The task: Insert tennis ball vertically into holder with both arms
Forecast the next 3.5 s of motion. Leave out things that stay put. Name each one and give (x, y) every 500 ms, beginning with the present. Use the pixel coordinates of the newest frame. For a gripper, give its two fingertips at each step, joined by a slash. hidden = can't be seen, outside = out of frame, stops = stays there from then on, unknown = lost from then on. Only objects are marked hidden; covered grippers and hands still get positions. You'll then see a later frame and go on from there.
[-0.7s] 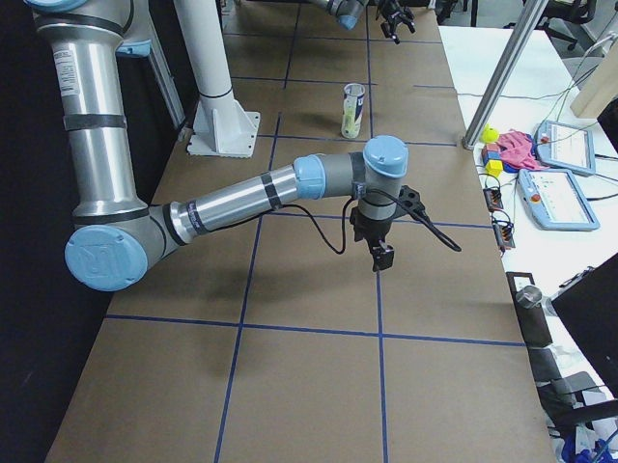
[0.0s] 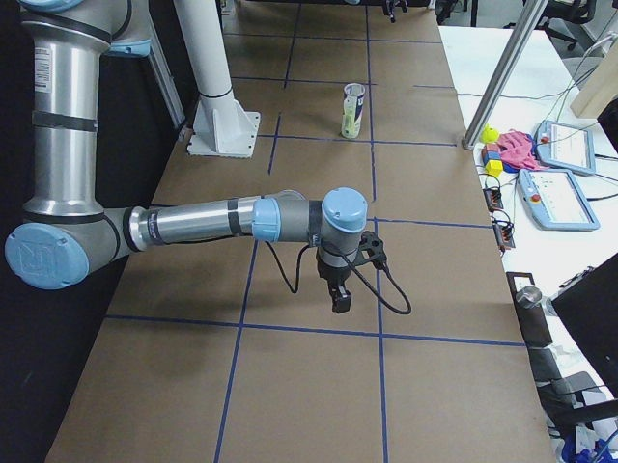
robot's left gripper: (405, 13)/(394, 23) (389, 5)/(380, 14) outside/(362, 1) outside outside outside stops
robot's right gripper: (325, 277)/(337, 308) (316, 283)/(326, 315) (314, 284)/(324, 316) (311, 286)/(320, 318) (309, 287)/(319, 319) (308, 289)/(317, 322) stops

